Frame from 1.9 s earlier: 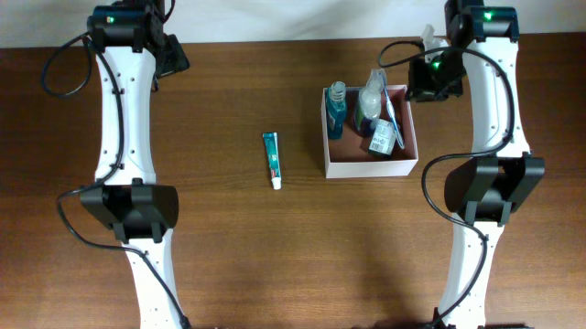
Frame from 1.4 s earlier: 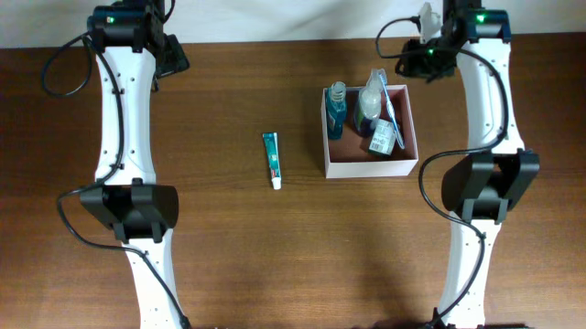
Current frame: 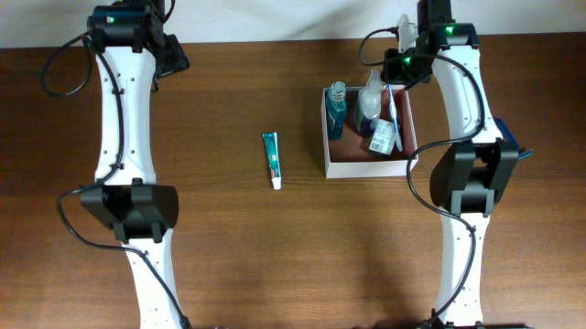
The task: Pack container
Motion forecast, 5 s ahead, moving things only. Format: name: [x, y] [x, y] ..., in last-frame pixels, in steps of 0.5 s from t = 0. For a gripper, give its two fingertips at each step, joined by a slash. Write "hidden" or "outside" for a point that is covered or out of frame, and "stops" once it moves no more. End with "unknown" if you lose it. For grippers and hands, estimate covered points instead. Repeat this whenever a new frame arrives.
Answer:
blue and white toothbrush: [395, 113] [399, 118] [404, 123] [400, 128] [395, 132] stops
robot's right gripper: [383, 77]/[386, 77] [392, 72]/[393, 72] [402, 85]/[404, 85] [400, 87]/[407, 88] [415, 83]/[431, 87] [496, 103]/[527, 114] [520, 103]/[562, 112] [508, 118]/[549, 119] [497, 131]/[537, 129] [489, 144]/[526, 141] [499, 146]/[516, 144]

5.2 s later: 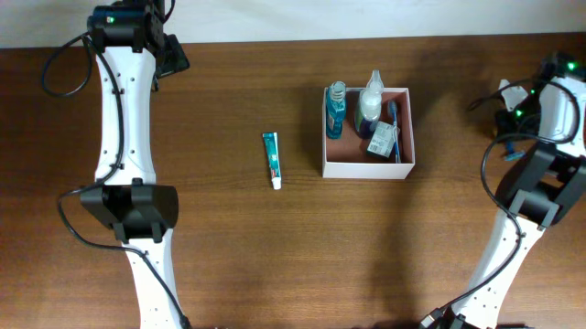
blue disposable razor: [509, 142] [495, 145] [474, 125] [424, 92] [406, 106] [380, 135] stops
robot's left gripper: [126, 83]/[170, 67] [126, 83]/[170, 67] [126, 83]/[170, 67] [126, 83]/[170, 67] [126, 83]/[170, 67] [126, 83]/[170, 67] [126, 83]/[170, 67] [126, 80]/[170, 64] [154, 99]/[197, 81] [211, 120]/[254, 109] [245, 142]/[286, 136]
robot's right gripper: [498, 140]/[505, 139] [491, 142]/[491, 142] [468, 120]/[468, 120] [422, 91]/[422, 91] [401, 105]/[403, 106] [388, 106]/[414, 113] [474, 105]/[510, 126] [498, 112]/[535, 136] stops

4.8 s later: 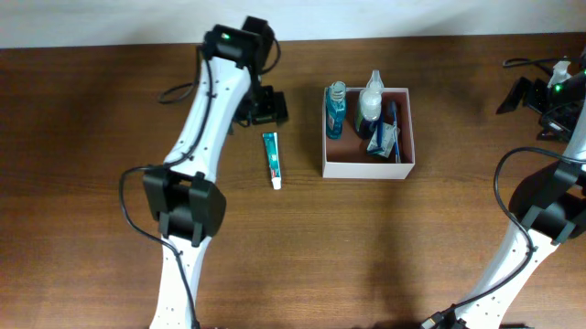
teal toothpaste tube: [272, 161] [272, 161] [271, 162] [270, 163] [265, 157] [266, 120] [293, 88] [355, 111] hidden [350, 147] [352, 148]
robot's left gripper: [236, 133]/[279, 125] [247, 154]/[287, 149] [250, 168]/[282, 164] [262, 166]/[276, 164] [266, 166]/[271, 165] [264, 107]/[272, 107] [291, 72]/[299, 73] [369, 100]/[378, 105] [371, 114]/[382, 121] [361, 119]/[382, 132] [326, 85]/[370, 108]

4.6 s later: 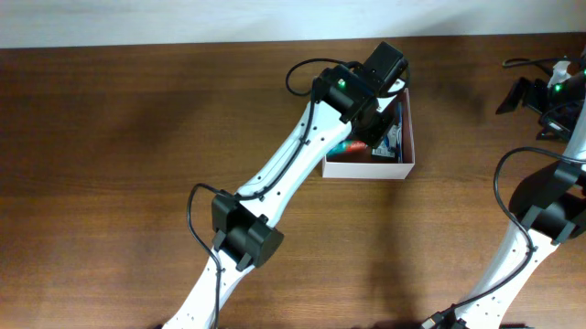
robot's left gripper: [358, 120]/[381, 134] [298, 76]/[346, 96] [159, 72]/[221, 68] [144, 75]/[210, 70] [158, 66]/[223, 73] [158, 103]/[212, 111] [162, 175]/[214, 186] [157, 194]/[209, 201] [154, 204]/[204, 207] [158, 207]/[206, 211] [158, 207]/[207, 211]

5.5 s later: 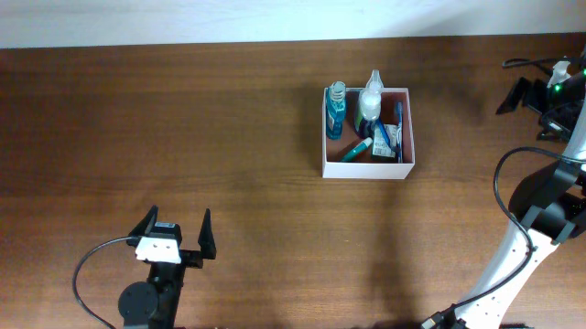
robot's right gripper: [498, 113]/[535, 136] [499, 113]/[535, 136] [558, 57]/outside [526, 77]/outside [504, 149]/[582, 151] [483, 184]/[560, 178] [455, 186]/[522, 178] [427, 196]/[485, 185] [421, 196]/[478, 185] [413, 196]/[466, 186] [410, 197]/[461, 187]

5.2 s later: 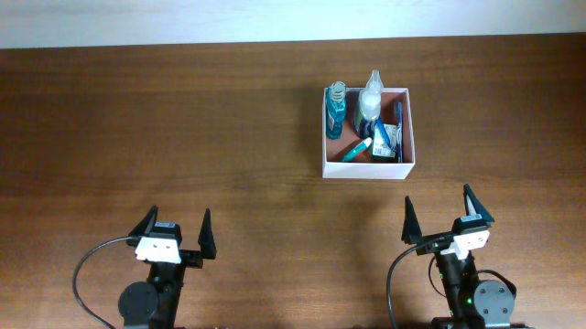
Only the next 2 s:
robot's right gripper: [409, 197]/[460, 188] [403, 205]/[450, 196] stops

